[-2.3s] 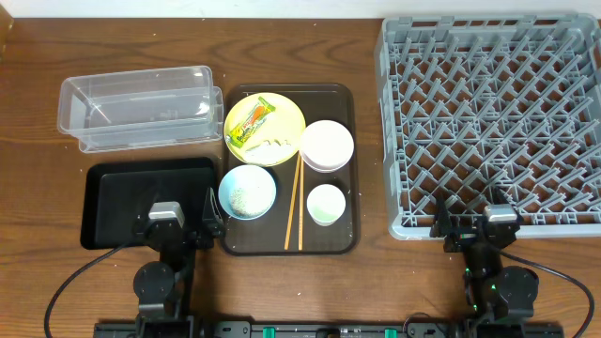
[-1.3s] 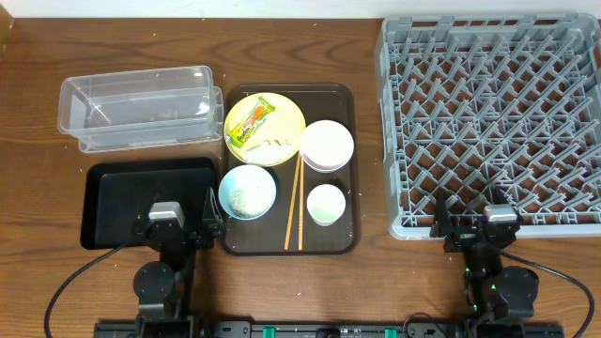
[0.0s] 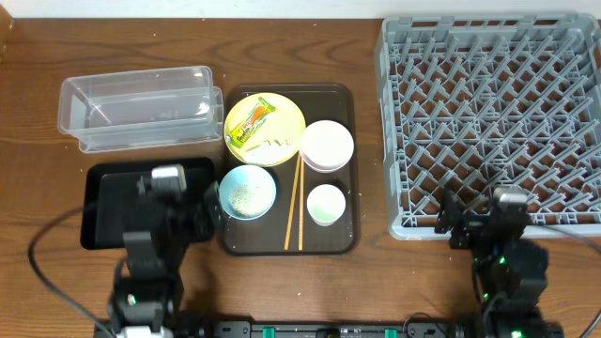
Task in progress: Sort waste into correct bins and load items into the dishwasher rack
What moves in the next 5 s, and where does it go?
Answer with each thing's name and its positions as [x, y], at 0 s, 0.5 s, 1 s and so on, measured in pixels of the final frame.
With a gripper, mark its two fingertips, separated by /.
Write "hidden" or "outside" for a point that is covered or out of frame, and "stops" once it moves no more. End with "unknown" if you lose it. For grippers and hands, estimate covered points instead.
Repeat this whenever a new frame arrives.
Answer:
crumpled white napkin: [269, 151] [269, 151] [269, 151] [269, 151] [269, 151] hidden [190, 75] hidden hidden [193, 108] [193, 108]
green and orange snack wrapper: [251, 122] [251, 122] [251, 122] hidden hidden hidden [251, 122] [251, 122] [250, 122] [249, 121] [199, 90]
robot's left gripper: [169, 187]/[217, 184] [184, 164]/[230, 157] [198, 103]/[244, 110] [257, 130]/[288, 144] [266, 150]/[281, 157] [268, 143]/[270, 144] [188, 72]/[191, 73] [192, 81]/[219, 84] [236, 114]/[263, 124] [247, 134]/[250, 135] [206, 76]/[209, 77]
robot's right gripper: [445, 189]/[496, 192] [448, 172]/[500, 177] [447, 171]/[499, 176] [447, 173]/[498, 178] [446, 175]/[498, 180] stops

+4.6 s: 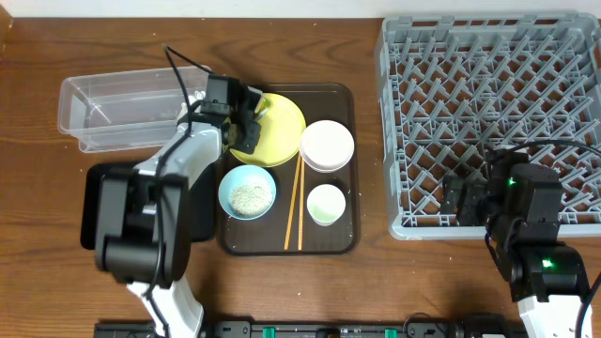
green and orange snack wrapper: [249, 121] [186, 83] [148, 102] [151, 112] stops
light blue bowl: [247, 192] [247, 192] [247, 192] [247, 192] [247, 191] [248, 190] [236, 173] [205, 167] [186, 166] [172, 165] [172, 165]
rice grains: [250, 198] [250, 198] [250, 198] [250, 198] [250, 198] [250, 196] [237, 179] [199, 180] [181, 189] [169, 197] [169, 197]
robot's left gripper: [246, 130]/[249, 131] [186, 76]/[189, 76] [140, 92]/[163, 78] [187, 122]/[212, 111] [261, 176]/[287, 174] [276, 190]/[278, 190] [263, 169]/[264, 169] [214, 153]/[215, 153] [174, 152]/[174, 152] [162, 151]/[162, 151] [162, 151]/[162, 151]

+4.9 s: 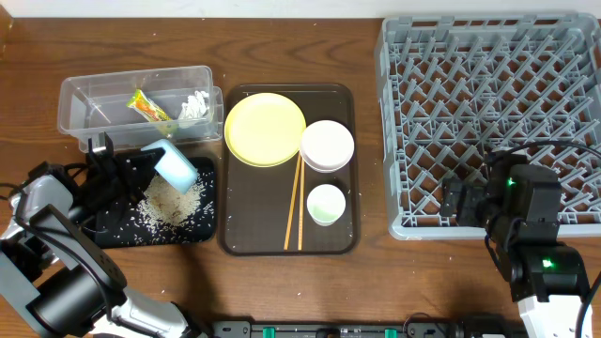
light blue bowl: [172, 165] [172, 165] [176, 170] [175, 171] [170, 168] [165, 160] [159, 151] [159, 142] [161, 132] [163, 123] [168, 129]
robot's left gripper: [162, 151]/[162, 151] [162, 151]/[162, 151] [163, 153]/[163, 153] [162, 152]/[161, 151] [161, 154]/[161, 153] [155, 144]/[155, 144] [155, 143]/[155, 142] [156, 143]/[156, 143] [181, 145]/[181, 145] [167, 124]/[167, 124] [165, 122]/[165, 121]

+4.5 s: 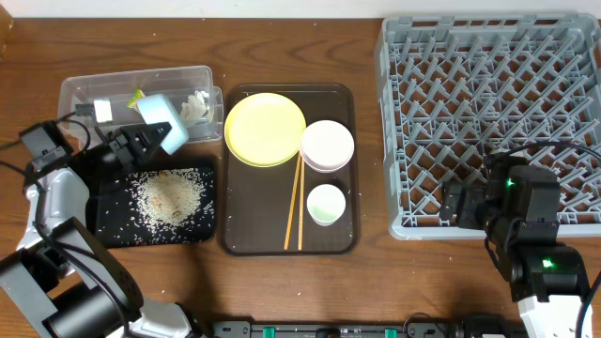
light blue bowl: [163, 123] [168, 129] [178, 137] [209, 151] [239, 164] [245, 189] [245, 190] hidden hidden [245, 190] [245, 190]
pale green-white cup: [326, 205] [326, 205] [326, 205] [326, 205] [326, 205] [326, 205] [326, 205] [326, 205] [328, 208] [342, 208] [346, 209]
robot's left gripper: [167, 124]/[167, 124] [165, 122]/[165, 121] [165, 121]/[165, 121] [229, 114]/[229, 114] [270, 163]/[271, 163] [270, 197]/[275, 198] [278, 186]/[296, 191] [302, 191]/[321, 199] [310, 205]/[315, 207] [298, 148]/[300, 148] [308, 169]/[319, 170]
robot's right gripper: [445, 184]/[496, 190] [445, 184]/[496, 190] [445, 184]/[496, 190] [445, 184]/[496, 190] [445, 184]/[496, 190] [445, 184]/[496, 190] [445, 184]/[496, 190] [444, 186]/[496, 191] [444, 190]/[495, 196] [433, 160]/[482, 162] [415, 168]/[458, 166]

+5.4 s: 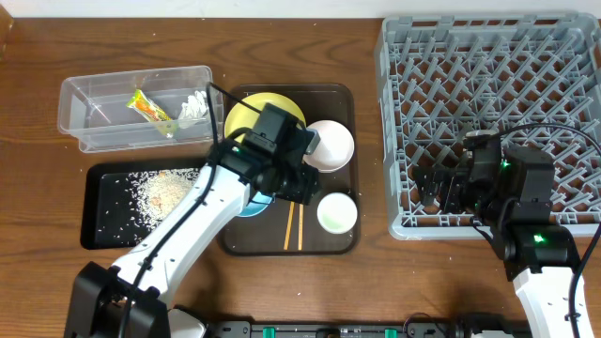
pale green-white cup: [337, 213] [339, 213] [331, 206] [312, 158] [333, 157] [343, 158] [342, 159] [349, 154] [415, 138] [495, 148] [498, 172]
robot's left gripper: [303, 185]/[321, 190] [309, 197]/[327, 204] [324, 211]/[325, 212] [288, 134]/[289, 134] [325, 151]/[325, 151] [335, 159]/[335, 159] [335, 159]/[335, 159] [319, 153]/[326, 152] [244, 149]/[256, 147] [220, 152]/[233, 150] [219, 153]/[233, 150]
robot's right gripper: [414, 169]/[457, 168] [414, 170]/[457, 169] [414, 172]/[457, 171] [419, 166]/[457, 165] [355, 181]/[374, 161] [342, 178]/[354, 151] [343, 178]/[352, 157] [350, 170]/[364, 155] [402, 155]/[427, 151] [491, 160]/[521, 167] [495, 166]/[523, 173]

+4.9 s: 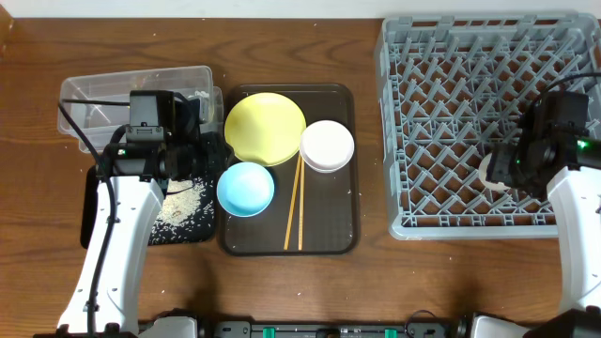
robot's right gripper: [494, 169]/[523, 176] [495, 163]/[524, 170] [502, 169]/[531, 177] [503, 173]/[532, 181] [486, 169]/[537, 184] [486, 169]/[537, 184] [486, 169]/[537, 184] [486, 169]/[537, 184] [490, 152]/[541, 167] [493, 131]/[544, 146] [448, 113]/[494, 121]

